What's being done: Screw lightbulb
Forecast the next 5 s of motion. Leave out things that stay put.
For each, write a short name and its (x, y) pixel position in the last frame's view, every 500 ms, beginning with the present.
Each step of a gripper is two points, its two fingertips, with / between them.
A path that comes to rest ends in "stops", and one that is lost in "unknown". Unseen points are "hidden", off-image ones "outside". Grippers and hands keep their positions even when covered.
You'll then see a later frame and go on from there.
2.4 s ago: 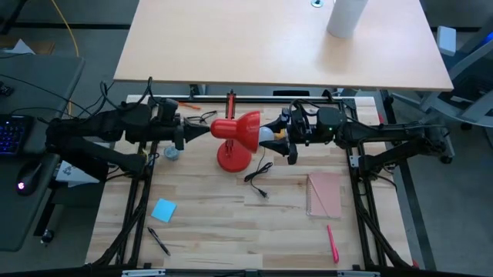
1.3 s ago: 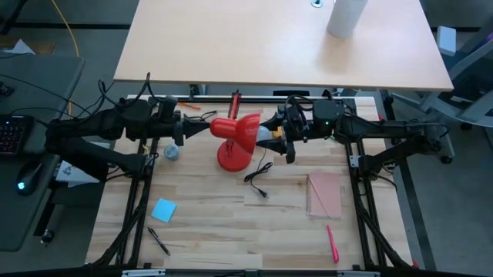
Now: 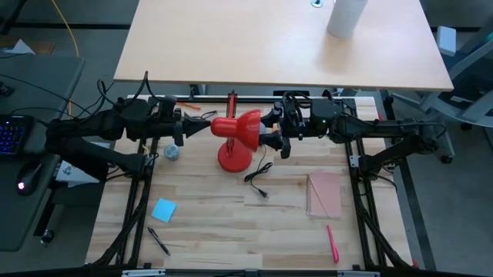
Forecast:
robot's left gripper: (210, 122)/(210, 122) (215, 127)/(215, 127) (217, 122)/(217, 122) (218, 130)/(218, 130) (218, 130)/(218, 130) (218, 124)/(218, 124) (219, 115)/(219, 115) (217, 109)/(217, 109) stops
robot's right gripper: (251, 137)/(250, 125) (248, 141)/(247, 128) (248, 138)/(247, 127) (250, 140)/(248, 129) (250, 139)/(248, 129) (249, 137)/(248, 132) (248, 126)/(248, 130) (249, 118)/(248, 125) stops

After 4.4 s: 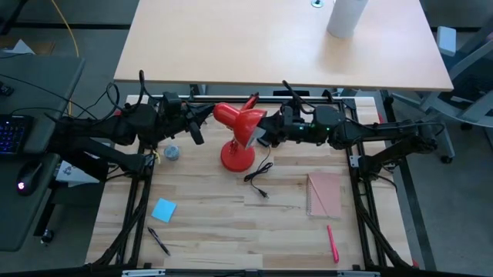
white light bulb: (253, 131) (257, 132) (259, 133) (259, 134) (265, 134) (278, 125) (302, 132) (303, 132) (277, 136) (271, 149) (266, 162)
robot's left gripper: (217, 107)/(217, 107) (217, 108)/(217, 108) (217, 107)/(217, 107) (216, 105)/(216, 105) (215, 103)/(215, 103) (214, 100)/(214, 100) (209, 89)/(209, 89) (214, 95)/(215, 106) (220, 102)/(223, 124) (206, 129)/(200, 152) (225, 159)/(219, 181)
robot's right gripper: (249, 121)/(248, 128) (249, 120)/(248, 128) (249, 121)/(248, 130) (250, 124)/(248, 131) (252, 133)/(249, 138) (265, 132)/(263, 133) (298, 147)/(293, 142) (299, 148)/(295, 138) (267, 151)/(267, 134) (241, 158)/(244, 140) (253, 181)/(254, 163)

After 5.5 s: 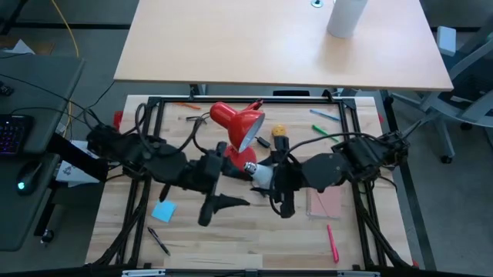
white light bulb: (261, 175) (263, 179) (264, 182) (264, 183) (265, 182) (265, 182) (266, 181) (254, 167) (233, 149) (223, 137) (232, 138)
robot's left gripper: (252, 176)/(250, 198) (253, 160)/(253, 181) (259, 165)/(259, 186) (263, 169)/(263, 188) (262, 173)/(262, 183) (263, 172)/(262, 182) (263, 172)/(263, 182) (252, 161)/(252, 170) (211, 123)/(211, 133) (212, 125)/(210, 133) (225, 127)/(222, 134)
robot's right gripper: (253, 189)/(251, 170) (254, 193)/(252, 175) (254, 193)/(252, 174) (254, 193)/(252, 174) (254, 190)/(251, 172) (253, 192)/(251, 172) (255, 196)/(251, 171) (260, 190)/(259, 159) (262, 185)/(264, 154) (248, 167)/(256, 135) (238, 162)/(252, 136)

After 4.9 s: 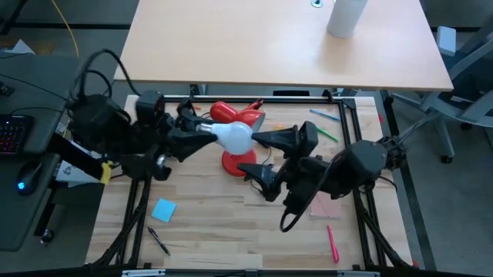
white light bulb: (229, 135) (244, 149) (244, 142) (243, 144) (243, 145) (245, 144) (246, 142) (255, 139) (280, 143) (271, 156) (262, 169)
robot's left gripper: (222, 125)/(219, 132) (235, 137)/(233, 144) (235, 129)/(233, 136) (235, 132)/(233, 138) (236, 133)/(234, 139) (238, 131)/(236, 138) (238, 129)/(235, 138) (208, 98)/(204, 110) (205, 102)/(207, 116) (193, 98)/(195, 106) (198, 107)/(197, 114)
robot's right gripper: (239, 163)/(252, 136) (237, 157)/(251, 130) (237, 159)/(249, 133) (236, 156)/(248, 130) (235, 155)/(245, 130) (236, 152)/(244, 133) (236, 150)/(244, 132) (244, 146)/(252, 126) (280, 156)/(286, 134) (288, 165)/(300, 148) (267, 172)/(278, 155)

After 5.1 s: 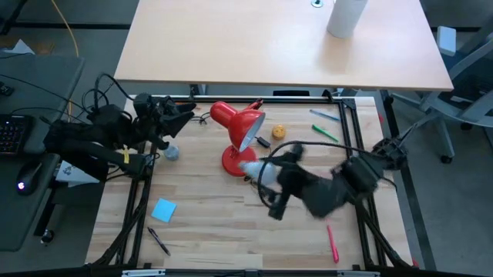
white light bulb: (260, 172) (278, 170) (294, 180) (299, 163) (285, 143) (277, 135) (265, 138) (255, 139) (251, 135) stops
robot's left gripper: (196, 105)/(194, 112) (182, 103)/(178, 111) (186, 99)/(182, 106) (193, 102)/(189, 109) (196, 99)/(198, 104) (196, 98)/(198, 102) (194, 95)/(196, 96) (202, 98)/(203, 96) (209, 101)/(208, 98) (212, 97)/(210, 95) (210, 101)/(210, 100)
robot's right gripper: (254, 179)/(262, 159) (273, 182)/(274, 161) (307, 179)/(311, 159) (293, 165)/(287, 149) (281, 151)/(281, 132) (269, 143)/(275, 124) (257, 141)/(260, 127) (251, 143)/(251, 132) (250, 135)/(251, 124) (244, 138)/(245, 127) (244, 134)/(246, 123)

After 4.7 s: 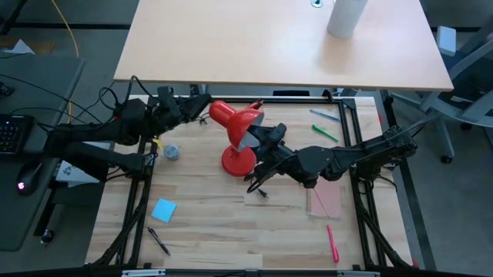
robot's left gripper: (211, 98)/(209, 95) (207, 98)/(207, 97) (215, 100)/(214, 99) (216, 101)/(215, 99) (216, 101)/(215, 100) (217, 102)/(215, 100) (220, 103)/(219, 101) stops
robot's right gripper: (244, 137)/(245, 126) (244, 134)/(245, 123) (244, 134)/(245, 123) (244, 130)/(246, 118) (240, 133)/(243, 120) (239, 134)/(242, 121) (238, 132)/(243, 118) (238, 131)/(246, 115) (237, 130)/(249, 113) (237, 128)/(249, 116) (239, 120)/(245, 121)

